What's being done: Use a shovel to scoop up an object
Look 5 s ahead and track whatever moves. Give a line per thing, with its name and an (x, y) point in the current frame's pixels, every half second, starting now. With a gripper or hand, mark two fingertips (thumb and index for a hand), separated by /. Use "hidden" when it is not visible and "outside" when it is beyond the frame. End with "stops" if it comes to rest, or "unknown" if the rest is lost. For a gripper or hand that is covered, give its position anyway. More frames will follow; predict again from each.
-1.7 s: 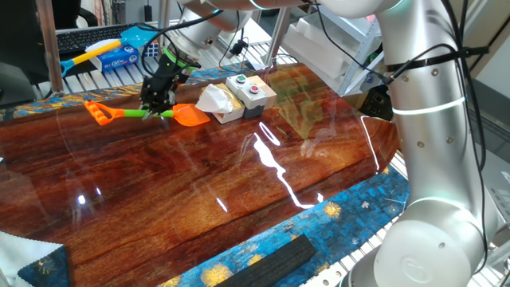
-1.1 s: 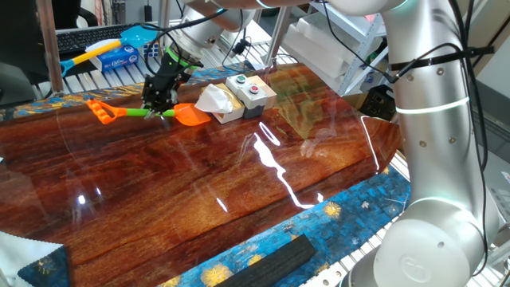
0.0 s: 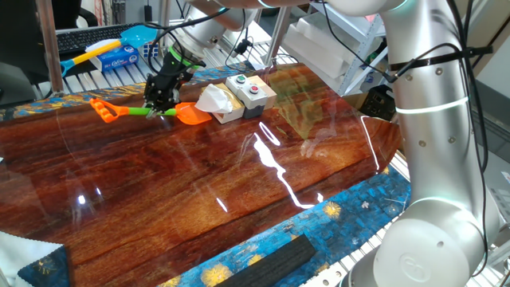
orange and green toy shovel: (151, 112) (151, 112) (151, 112) (152, 112) (152, 112) (152, 111) (157, 110) (165, 110) (171, 110) stops
gripper: (145, 116)/(147, 119) (145, 115)/(148, 118) (145, 115)/(148, 119) (145, 115)/(147, 118) (145, 115)/(147, 118) (145, 114)/(147, 118) (148, 113)/(151, 116) (158, 114)/(160, 117) (166, 113)/(168, 117) (170, 114)/(173, 117) (169, 115)/(172, 118)

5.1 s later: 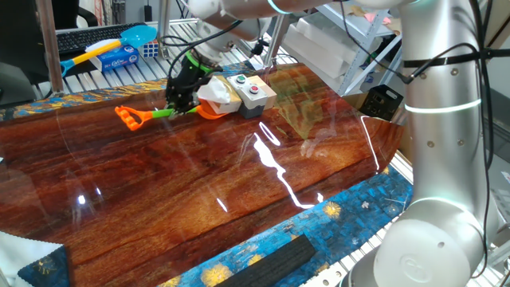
orange and green toy shovel: (171, 112) (164, 117) (158, 120) (154, 123) (153, 128) (156, 135) (163, 140) (171, 147) (175, 149) stops
yellow tissue pack with white tissue: (221, 95) (217, 94) (213, 96) (211, 96) (213, 101) (217, 107) (224, 112) (229, 116) (233, 122) (237, 132) (238, 137)
gripper: (166, 116)/(169, 119) (160, 120)/(163, 123) (152, 124)/(155, 127) (148, 126)/(150, 129) (145, 130)/(147, 134) (151, 137)/(154, 141) (159, 143)/(162, 147) (168, 149)/(171, 153) (171, 151)/(174, 155) (172, 151)/(175, 155) (168, 149)/(170, 153)

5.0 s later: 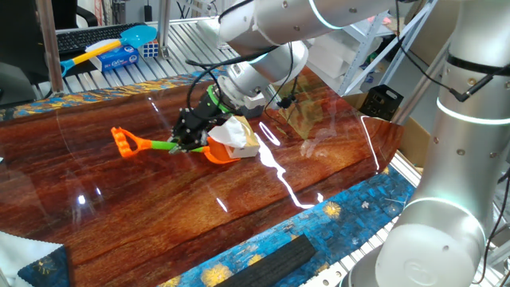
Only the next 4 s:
orange and green toy shovel: (177, 147) (167, 141) (159, 131) (153, 125) (148, 123) (148, 124) (147, 124) (148, 123) (151, 120)
human hand: outside outside outside outside outside outside outside (106, 7)/(112, 14) (117, 18)/(122, 27)
gripper: (168, 148)/(170, 153) (155, 141)/(157, 145) (147, 131)/(148, 135) (143, 126)/(144, 130) (140, 125)/(142, 129) (140, 127)/(142, 131) (140, 128)/(143, 131) (142, 127)/(145, 130) (148, 124)/(152, 127)

